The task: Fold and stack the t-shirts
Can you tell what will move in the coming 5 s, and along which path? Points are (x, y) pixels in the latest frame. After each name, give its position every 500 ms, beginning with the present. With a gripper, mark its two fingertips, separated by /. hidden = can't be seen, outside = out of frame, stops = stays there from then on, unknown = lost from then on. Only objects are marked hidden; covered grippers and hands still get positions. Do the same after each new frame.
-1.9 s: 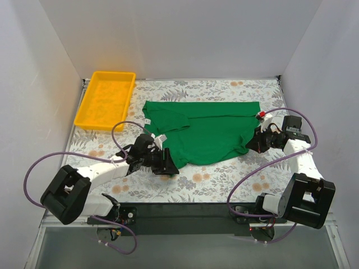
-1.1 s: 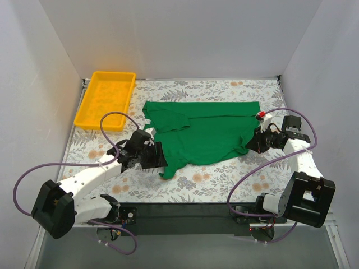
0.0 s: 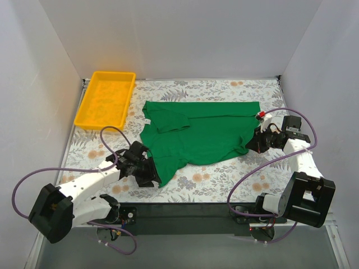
robot's left gripper: (154, 185)/(161, 182) (158, 186)/(165, 184) (157, 189)/(163, 187) (158, 187)/(164, 185) (155, 186)/(162, 185) (157, 185)/(163, 185) (161, 185)/(163, 185) (166, 174)/(168, 174) (161, 152)/(162, 151) (159, 157)/(159, 156) (159, 148)/(159, 147)
robot's right gripper: (246, 146)/(246, 146) (246, 146)/(246, 146) (246, 145)/(246, 145) (246, 145)/(246, 145) (246, 145)/(246, 145) (246, 146)/(246, 146) (246, 146)/(246, 146) (249, 144)/(249, 144) (261, 133)/(261, 133) (262, 139)/(262, 139) (259, 132)/(259, 132)

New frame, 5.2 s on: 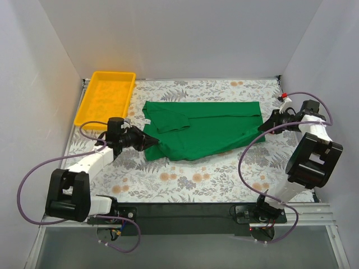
robot's left gripper: (158, 141)/(159, 140) (160, 126)/(161, 125) (162, 122)/(163, 121) (163, 116)/(163, 115) (164, 113)/(164, 112) stops
robot's right gripper: (259, 128)/(259, 128) (261, 122)/(261, 122) (260, 123)/(260, 123) (261, 123)/(261, 123) (262, 123)/(262, 123) (262, 123)/(262, 123) (262, 125)/(262, 125) (262, 125)/(262, 125) (262, 125)/(262, 125) (260, 124)/(261, 124) (264, 124)/(270, 125)

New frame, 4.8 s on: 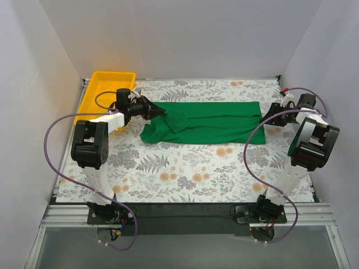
robot's left gripper: (165, 111)/(165, 110) (165, 112)/(166, 111) (165, 111)/(166, 110) (165, 111)/(166, 110) (165, 111)/(166, 110) (165, 111)/(166, 110) (166, 113)/(167, 112) (168, 112)/(168, 111) (173, 110)/(174, 109) (179, 109)/(179, 108) (181, 111)/(181, 110)
robot's right gripper: (261, 122)/(267, 123) (262, 130)/(267, 131) (261, 138)/(263, 138) (266, 140)/(266, 140) (269, 144)/(269, 144) (270, 139)/(275, 139) (258, 138)/(264, 137) (244, 139)/(249, 137) stops

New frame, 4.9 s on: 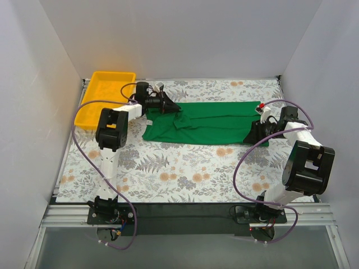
robot's left gripper: (181, 109)/(181, 108) (183, 108)/(184, 107) (181, 109)/(184, 104) (149, 81)/(161, 76) (134, 122)/(150, 120) (140, 131)/(153, 127) (149, 142)/(158, 135) (159, 142)/(167, 135) (172, 131)/(178, 126) (174, 130)/(178, 126) (176, 127)/(179, 123)
robot's right gripper: (244, 141)/(248, 139) (243, 141)/(248, 139) (243, 141)/(247, 139) (237, 142)/(241, 139) (220, 139)/(223, 133) (218, 140)/(221, 133) (221, 146)/(225, 138) (225, 145)/(229, 138) (227, 144)/(232, 137) stops

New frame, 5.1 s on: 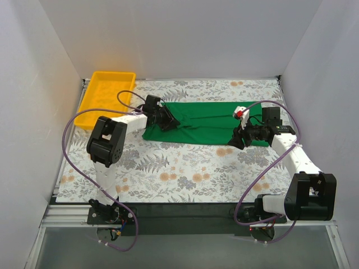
robot's left gripper: (176, 126)/(180, 123) (183, 116)/(183, 115) (190, 111)/(190, 110) (190, 111)/(194, 107) (183, 91)/(189, 87) (176, 113)/(180, 110) (178, 110)/(182, 106) (182, 110)/(185, 107) (163, 100)/(172, 94) (136, 125)/(148, 121) (133, 138)/(146, 136)
robot's right gripper: (228, 143)/(232, 136) (229, 142)/(233, 136) (230, 141)/(235, 135) (230, 141)/(235, 134) (230, 142)/(234, 136) (230, 142)/(234, 136) (230, 142)/(234, 136) (230, 142)/(234, 136) (229, 143)/(233, 137) (219, 140)/(222, 134) (196, 118)/(199, 114)

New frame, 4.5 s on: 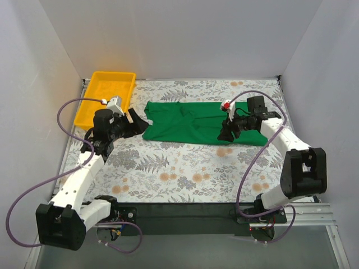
robot's left gripper: (135, 127)/(148, 123) (133, 138)/(146, 136) (134, 139)/(147, 136) (134, 139)/(147, 137) (135, 140)/(147, 137) (135, 140)/(147, 137) (135, 140)/(148, 137) (136, 139)/(149, 137) (142, 156)/(151, 148) (148, 149)/(154, 139) (145, 139)/(150, 133)
robot's right gripper: (217, 138)/(220, 131) (195, 118)/(198, 113) (189, 110)/(194, 106) (192, 114)/(196, 112) (192, 113)/(195, 112) (196, 114)/(196, 114) (199, 114)/(199, 114) (199, 113)/(205, 111) (237, 127)/(245, 115) (244, 146)/(251, 134) (244, 146)/(251, 135)

